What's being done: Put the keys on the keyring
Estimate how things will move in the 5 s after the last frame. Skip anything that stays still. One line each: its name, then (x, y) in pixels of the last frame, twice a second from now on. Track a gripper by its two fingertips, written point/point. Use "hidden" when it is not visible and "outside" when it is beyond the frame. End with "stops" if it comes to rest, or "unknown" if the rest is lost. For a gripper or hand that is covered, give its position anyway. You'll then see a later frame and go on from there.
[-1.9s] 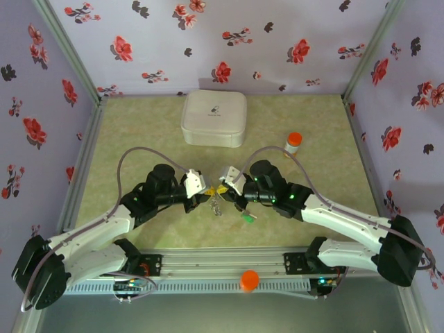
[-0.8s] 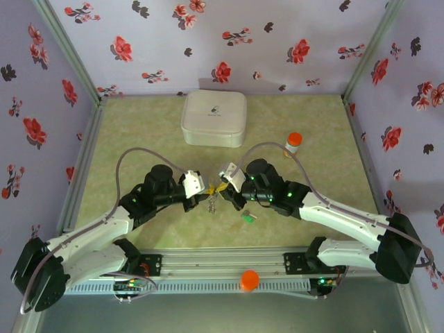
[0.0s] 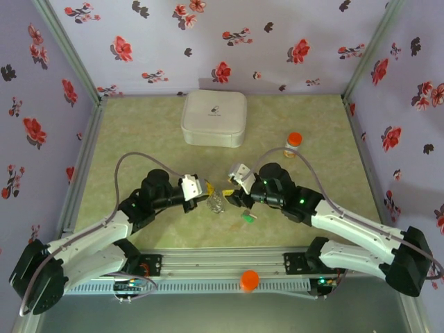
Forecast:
robot's right gripper: (225, 191)/(230, 181) (229, 178)/(234, 170) (223, 188)/(226, 178) (218, 188)/(220, 180) (217, 189)/(218, 182) (220, 188)/(221, 180) (217, 188)/(218, 182) (216, 187)/(216, 186) (217, 189)/(217, 188) (215, 190)/(215, 190) (215, 191)/(215, 189)

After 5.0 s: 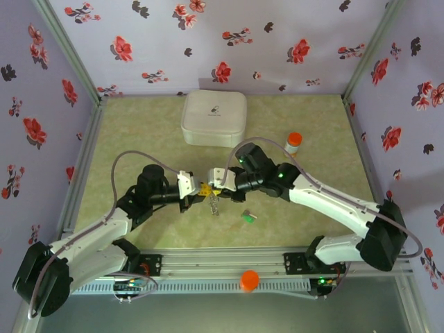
robot's left gripper: (211, 191)/(211, 191) (212, 188)/(212, 189) (212, 187)/(212, 188) (212, 187)/(212, 188) (210, 181)/(212, 190) (209, 182)/(212, 193) (209, 183)/(211, 191) (208, 187)/(210, 192) (207, 186)/(208, 189) (208, 186)/(209, 190) (209, 190)/(209, 191)

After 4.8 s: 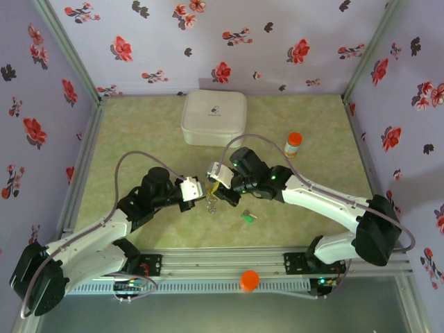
robot's right gripper: (213, 192)/(213, 192) (215, 193)/(215, 192) (217, 195)/(218, 189) (224, 196)/(227, 186) (218, 191)/(220, 185) (217, 189)/(217, 187) (219, 188)/(219, 187) (218, 187)/(218, 187) (220, 191)/(222, 182) (219, 190)/(221, 184) (220, 194)/(220, 187)

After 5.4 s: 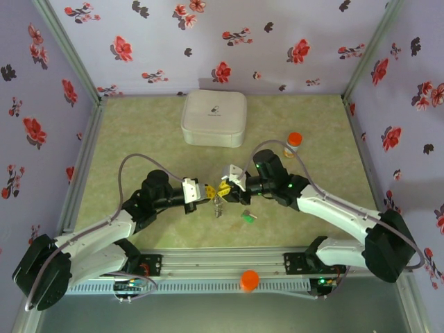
metal keyring with small rings: (217, 201) (218, 201) (217, 200) (216, 202) (216, 200) (216, 196) (216, 192) stops
yellow-tagged key: (221, 197) (221, 194) (220, 193) (219, 195) (219, 194) (221, 190) (222, 187) (222, 185) stops
robot's left gripper: (216, 193)/(216, 193) (215, 188)/(216, 195) (214, 189)/(215, 195) (215, 191)/(215, 193) (216, 186)/(216, 187) (214, 181)/(214, 182) stops
robot's right gripper: (219, 194)/(219, 189) (219, 191)/(219, 191) (220, 191)/(220, 190) (218, 193)/(218, 193) (222, 189)/(225, 177) (227, 184)/(232, 172) (223, 186)/(228, 175) (223, 162)/(230, 157) (222, 182)/(228, 178) (220, 180)/(223, 178) (221, 179)/(222, 178)

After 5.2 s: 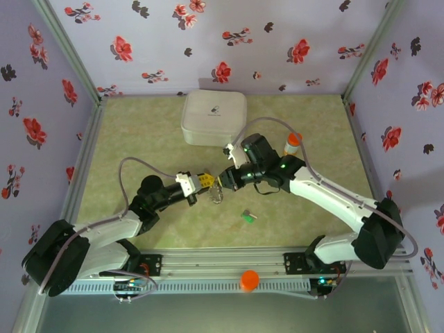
metal keyring with small rings: (215, 189) (219, 187) (220, 191) (221, 192) (221, 194) (220, 196) (219, 198) (221, 196) stops
yellow-tagged key: (220, 182) (228, 182) (225, 188) stops
robot's left gripper: (215, 179)/(215, 179) (217, 177)/(217, 178) (220, 181)/(220, 182) (221, 183)/(221, 184) (220, 184)/(221, 184) (217, 180)/(219, 187) (216, 185)/(218, 190) (218, 188)/(218, 188) (219, 185)/(220, 185) stops
robot's right gripper: (220, 180)/(221, 179) (228, 177)/(234, 172) (224, 183)/(227, 176) (223, 184)/(225, 178) (222, 184)/(222, 183) (222, 184)/(222, 183) (221, 188)/(221, 187) (221, 188)/(221, 187) (223, 185)/(226, 177) (222, 183)/(223, 179) (224, 184)/(224, 184)

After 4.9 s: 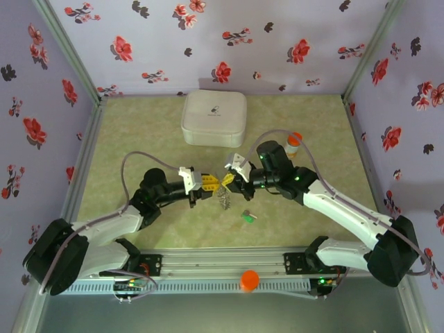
robot's left gripper: (219, 182)/(220, 186) (218, 184)/(219, 187) (219, 187)/(219, 187) (218, 186)/(219, 186) (218, 182)/(218, 183) (218, 180)/(218, 181) (217, 180)/(218, 181) (217, 180)/(218, 180) (218, 178)/(218, 178) stops
robot's right gripper: (223, 183)/(223, 183) (221, 186)/(221, 186) (220, 187)/(220, 186) (227, 184)/(230, 176) (223, 181)/(226, 177) (221, 181)/(226, 176) (221, 180)/(224, 178) (223, 178)/(224, 178) (223, 177)/(223, 177) (223, 175)/(228, 171) (232, 192)/(238, 182)

